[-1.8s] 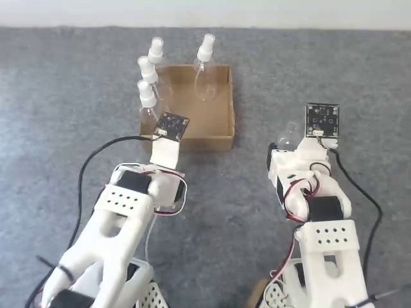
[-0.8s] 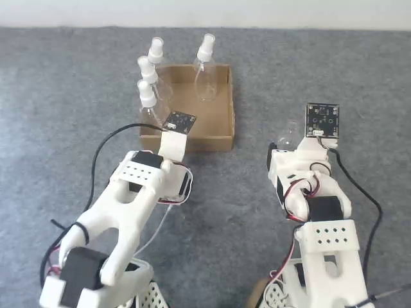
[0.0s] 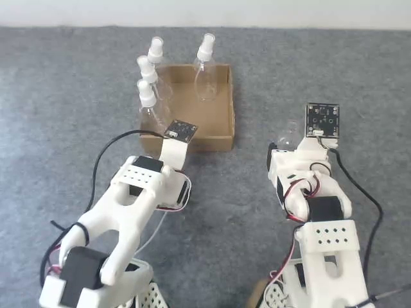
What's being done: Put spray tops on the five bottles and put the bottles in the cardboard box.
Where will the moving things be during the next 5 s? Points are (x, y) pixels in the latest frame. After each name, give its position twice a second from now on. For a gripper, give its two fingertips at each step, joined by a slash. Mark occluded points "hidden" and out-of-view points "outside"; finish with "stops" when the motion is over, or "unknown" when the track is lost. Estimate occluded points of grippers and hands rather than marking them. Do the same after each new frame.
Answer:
clear plastic bottle: (288, 143) (288, 143) (288, 143) (288, 143) (288, 143) (288, 143) (288, 143) (267, 150) (246, 157) (221, 168) (200, 178)
white spray top: hidden hidden hidden hidden hidden hidden (168, 138) (146, 134) (124, 130) (113, 131) (112, 131)
left gripper: (159, 193)/(175, 198) (163, 195)/(173, 198) (167, 195)/(173, 197) (170, 194)/(175, 196) (168, 182)/(173, 184) (168, 160)/(176, 162) (158, 138)/(180, 141) (137, 134)/(161, 132) (115, 130)/(141, 124) (105, 131)/(132, 123) (104, 131)/(132, 123)
right gripper: (272, 142)/(304, 142) (272, 142)/(304, 142) (272, 142)/(304, 142) (272, 142)/(304, 142) (272, 142)/(304, 142) (272, 142)/(304, 142) (272, 142)/(304, 142) (251, 151)/(282, 147) (229, 160)/(260, 153) (205, 172)/(234, 160) (185, 182)/(211, 165)

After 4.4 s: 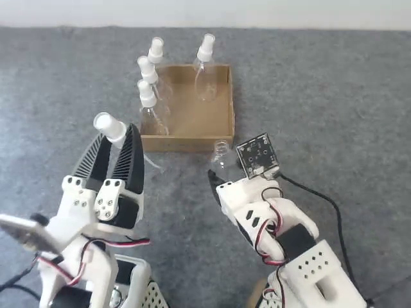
clear plastic bottle: (225, 166) (204, 176) (189, 185) (184, 190) (183, 192) (183, 192) (183, 192) (183, 192) (187, 190) (193, 186) (193, 186)
white spray top: (113, 131) (112, 131) (112, 131) (113, 131) (117, 130) (112, 132) (112, 133) (131, 136) (153, 142) (170, 152) (173, 159)
left gripper: (105, 131)/(132, 123) (104, 131)/(132, 123) (104, 132)/(132, 123) (105, 131)/(133, 123) (109, 131)/(135, 123) (104, 133)/(131, 124) (105, 134)/(132, 126) (124, 136)/(149, 131) (146, 142)/(169, 141) (163, 150)/(185, 153) (144, 141)/(180, 144)
right gripper: (209, 169)/(238, 158) (189, 180)/(216, 164) (174, 189)/(198, 169) (166, 195)/(190, 172) (164, 197)/(186, 172) (163, 197)/(186, 172) (163, 197)/(186, 172) (163, 197)/(186, 172) (167, 194)/(190, 170) (172, 190)/(196, 167) (172, 190)/(196, 167)

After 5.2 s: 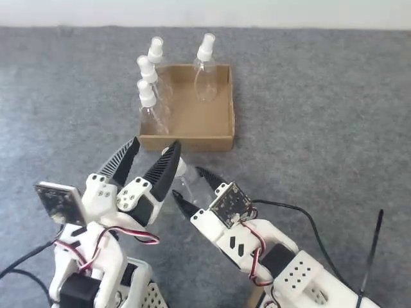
clear plastic bottle: (193, 186) (190, 183) (191, 183) (193, 181) (193, 177) (195, 172) (201, 171) (210, 171) (214, 170) (218, 169) (215, 152)
white spray top: (175, 162) (174, 160) (179, 160) (187, 158) (189, 158) (194, 160) (199, 160) (206, 157) (210, 155) (216, 153) (208, 131)
left gripper: (137, 137)/(178, 140) (107, 135)/(146, 127) (125, 136)/(163, 133) (140, 138)/(176, 140) (140, 139)/(174, 141) (140, 140)/(174, 142) (116, 142)/(150, 139) (95, 149)/(127, 142) (102, 157)/(132, 151) (108, 160)/(139, 157) (109, 160)/(139, 157)
right gripper: (172, 190)/(196, 167) (170, 185)/(194, 161) (170, 184)/(195, 160) (171, 181)/(197, 158) (172, 178)/(199, 155) (176, 174)/(203, 152) (182, 172)/(209, 152) (191, 170)/(218, 152) (195, 169)/(222, 152) (200, 168)/(227, 153) (197, 154)/(227, 136)

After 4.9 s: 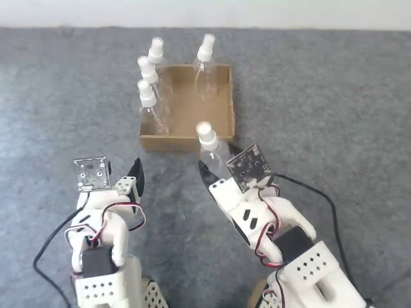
clear plastic bottle: (216, 158) (211, 130) (198, 106) (197, 98) (206, 99) (206, 102) (205, 103) (206, 104) (207, 105) (209, 107) (213, 107)
white spray top: (207, 137) (209, 108) (193, 81) (191, 74) (208, 75) (207, 76) (206, 77) (206, 78) (207, 81) (207, 83) (212, 80)
right gripper: (198, 160)/(228, 143) (190, 128)/(223, 109) (180, 108)/(213, 92) (180, 98)/(211, 85) (190, 99)/(221, 90) (191, 103)/(220, 95) (191, 105)/(220, 97) (192, 104)/(221, 96) (193, 103)/(222, 95) (195, 102)/(223, 94) (200, 108)/(227, 100)

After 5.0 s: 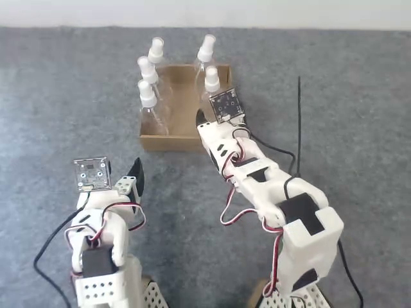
right gripper: (200, 108)/(227, 100) (199, 109)/(229, 100) (199, 111)/(229, 102) (202, 115)/(229, 105) (206, 118)/(226, 110) (209, 116)/(221, 111) (214, 104)/(222, 101) (240, 100)/(248, 99) (256, 117)/(264, 116) (267, 138)/(274, 137) (270, 152)/(277, 151)

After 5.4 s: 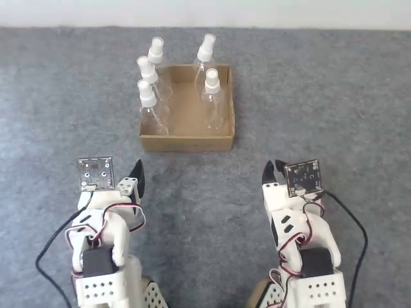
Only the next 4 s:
left gripper: (109, 162)/(140, 159) (111, 162)/(143, 160) (116, 170)/(148, 169) (124, 182)/(156, 184) (131, 193)/(160, 196) (132, 193)/(148, 195) (133, 193)/(141, 194) stops
right gripper: (269, 160)/(276, 160) (269, 182)/(277, 181) (269, 196)/(277, 195) (270, 205)/(277, 204) (270, 212)/(277, 211) stops

